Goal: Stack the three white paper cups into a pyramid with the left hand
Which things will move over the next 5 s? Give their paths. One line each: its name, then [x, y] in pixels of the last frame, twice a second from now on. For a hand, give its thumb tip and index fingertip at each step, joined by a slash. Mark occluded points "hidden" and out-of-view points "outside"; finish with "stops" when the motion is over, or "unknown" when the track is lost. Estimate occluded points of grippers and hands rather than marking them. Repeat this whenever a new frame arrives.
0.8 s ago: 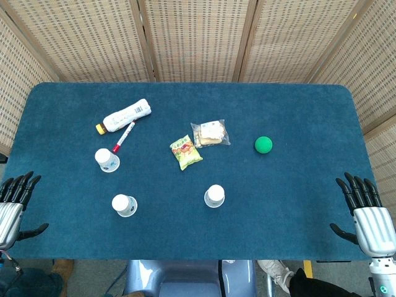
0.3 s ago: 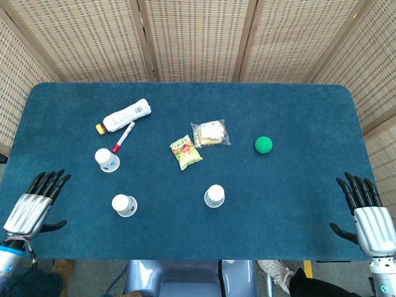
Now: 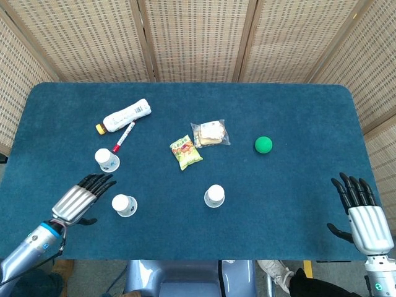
white paper cup: [124, 205] [123, 206] [141, 195] [174, 191] [194, 194] stops
white paper cup: [107, 160] [107, 160] [107, 160] [107, 160] [107, 160] [107, 160] [107, 160] [107, 160] [109, 159] [118, 160] [171, 178]
left robot hand: [97, 220]/[116, 182] [110, 216]/[125, 192] [131, 203]/[144, 182] [165, 198]/[180, 179] [186, 201]/[205, 179] [177, 190]/[199, 156] [119, 174]/[133, 135] [102, 172]/[112, 137] [105, 170]/[112, 142] [114, 170]/[121, 147] [165, 187]/[178, 166]
right robot hand: [327, 224]/[332, 179] [328, 223]/[333, 179] [329, 221]/[335, 177] [332, 219]/[340, 174] [336, 218]/[344, 173] [335, 220]/[343, 174] [330, 222]/[336, 176] [330, 222]/[336, 176] [331, 221]/[337, 176] [330, 220]/[337, 175] [336, 219]/[345, 173]

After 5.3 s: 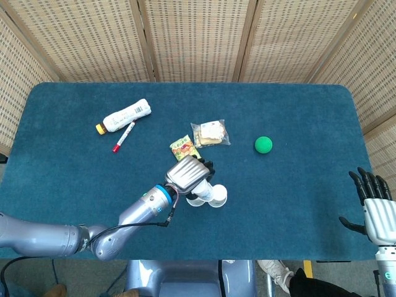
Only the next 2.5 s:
left robot hand: [195, 197]/[212, 177] [199, 196]/[217, 175] [202, 197]/[220, 173] [181, 184]/[204, 143] [114, 175]/[118, 129] [64, 194]/[52, 147]

